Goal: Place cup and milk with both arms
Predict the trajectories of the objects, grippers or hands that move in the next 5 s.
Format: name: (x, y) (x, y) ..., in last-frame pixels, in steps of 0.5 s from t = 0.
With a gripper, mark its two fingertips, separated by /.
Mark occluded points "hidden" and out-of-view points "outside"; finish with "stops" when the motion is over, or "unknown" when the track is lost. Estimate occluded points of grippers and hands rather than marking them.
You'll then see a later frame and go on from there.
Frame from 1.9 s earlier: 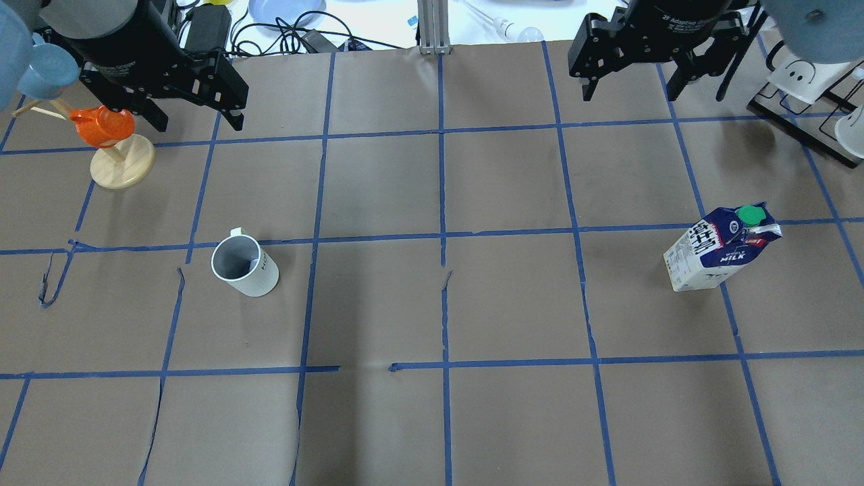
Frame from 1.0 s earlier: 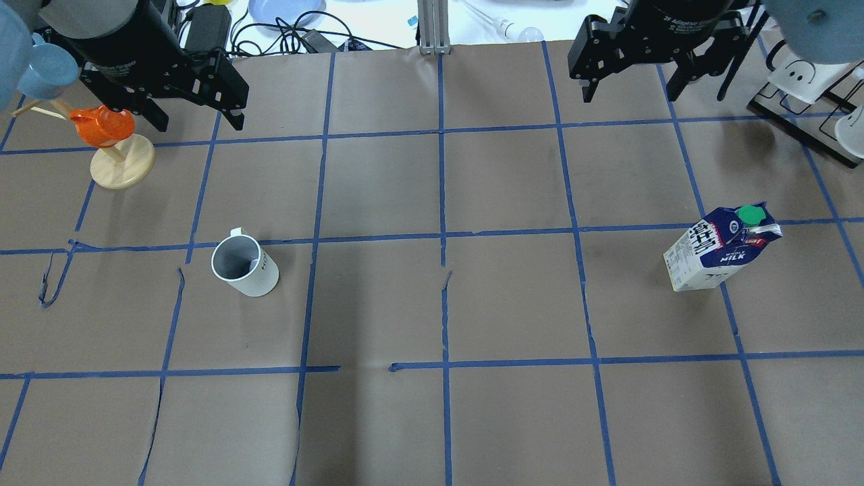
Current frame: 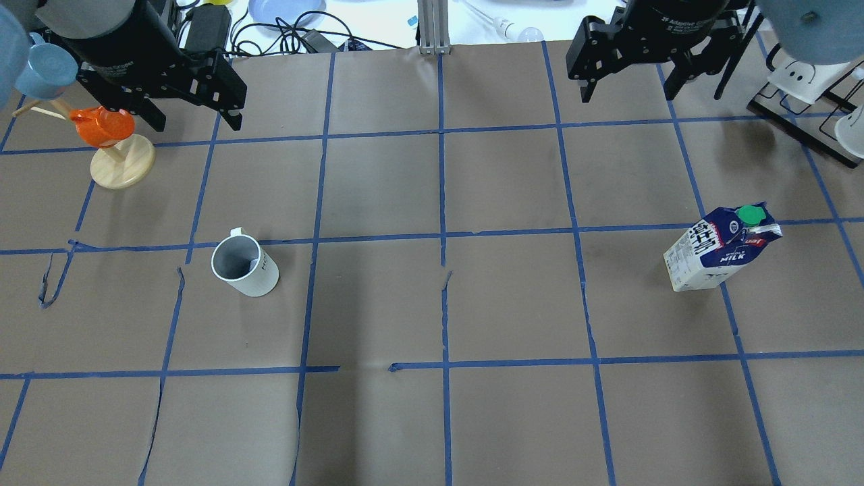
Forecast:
white mug: (246, 263) (246, 263) (246, 263) (246, 263) (246, 263) (246, 263) (246, 263) (251, 258) (263, 243) (306, 186) (364, 156)
robot's left gripper: (166, 126)/(236, 123) (167, 127)/(237, 124) (164, 138)/(233, 135) (137, 195)/(202, 186) (131, 241)/(188, 232) (161, 259)/(211, 252) (192, 264)/(231, 256) (216, 267)/(229, 265) (239, 248)/(241, 247) (277, 185)/(279, 185) (336, 159)/(338, 158)

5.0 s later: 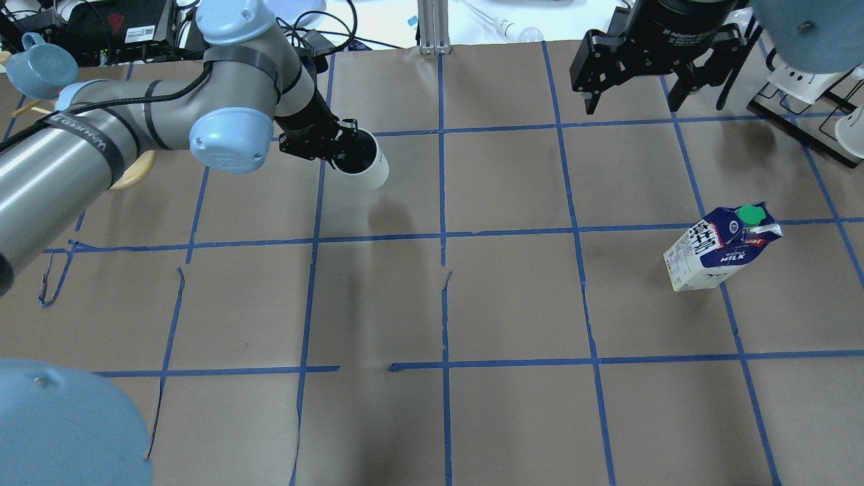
white mug: (360, 158) (411, 132) (441, 141) stops
blue and white milk carton: (718, 248) (718, 248) (718, 248) (718, 248) (718, 248) (718, 248) (718, 248) (718, 248) (718, 248) (718, 248) (694, 209)
robot's left gripper: (332, 161)/(334, 161) (386, 133)/(388, 133) (417, 142)/(419, 142) (406, 142)/(422, 138) (333, 125)/(373, 119) (217, 103)/(275, 103) (160, 100)/(231, 100) (167, 116)/(236, 115) stops
robot's right gripper: (592, 107)/(668, 105) (593, 108)/(669, 106) (590, 108)/(665, 106) (589, 108)/(664, 106) (597, 109)/(671, 106) (652, 132)/(723, 125) (697, 185)/(762, 182) (715, 224)/(773, 223) (714, 231)/(772, 231) (723, 234)/(754, 234) (722, 204)/(750, 204)

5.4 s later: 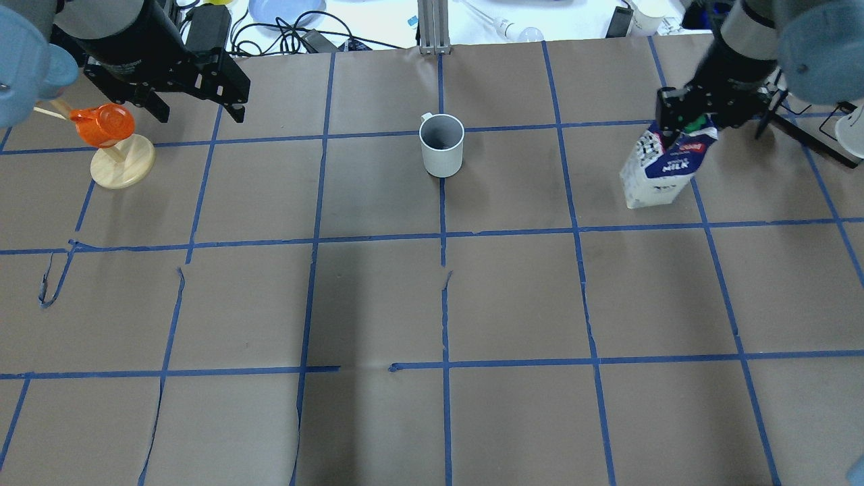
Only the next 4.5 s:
blue and white milk carton: (666, 162) (585, 143) (525, 126) (509, 116) (498, 116) (494, 128) stops
robot's right gripper: (665, 140)/(694, 139) (564, 99)/(595, 99) (514, 97)/(543, 98) (499, 83)/(526, 84) (489, 84)/(515, 86) (482, 94)/(513, 96) (477, 72)/(530, 75) (508, 65)/(573, 65) (542, 150)/(613, 148) (589, 144)/(663, 141)

